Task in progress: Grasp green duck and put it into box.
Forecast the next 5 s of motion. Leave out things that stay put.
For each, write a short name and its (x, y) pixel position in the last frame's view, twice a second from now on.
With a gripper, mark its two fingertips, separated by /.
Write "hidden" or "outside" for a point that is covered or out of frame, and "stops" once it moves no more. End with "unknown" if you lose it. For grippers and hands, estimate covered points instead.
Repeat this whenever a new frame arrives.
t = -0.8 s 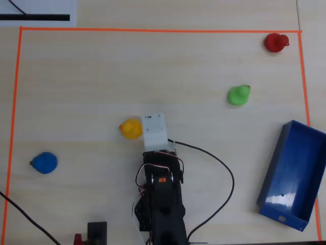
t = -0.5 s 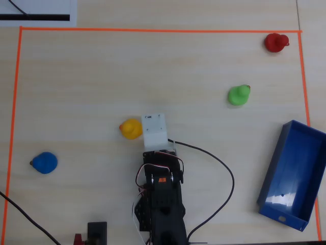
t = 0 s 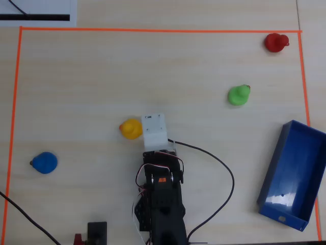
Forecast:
green duck: (239, 95) (239, 95) (239, 95) (239, 95) (239, 95) (239, 95) hidden (239, 95) (256, 107) (285, 127) (314, 148)
black robot gripper: (153, 138)/(157, 137) (153, 138)/(157, 137) (153, 138)/(157, 137) (152, 138)/(156, 137) (160, 82)/(175, 88) (243, 52)/(258, 69) (255, 63)/(270, 82) (232, 82)/(247, 98) (247, 97)/(261, 113) (279, 115)/(289, 133) (311, 134)/(317, 153)

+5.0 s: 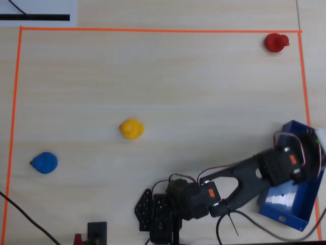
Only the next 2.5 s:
green duck: (314, 148) (310, 149) (305, 151) (301, 153) stops
black robot gripper: (311, 134)/(317, 153) (306, 133)/(312, 155) (301, 133)/(307, 157) (237, 105)/(244, 118) (161, 109)/(167, 110) (152, 135)/(157, 134)

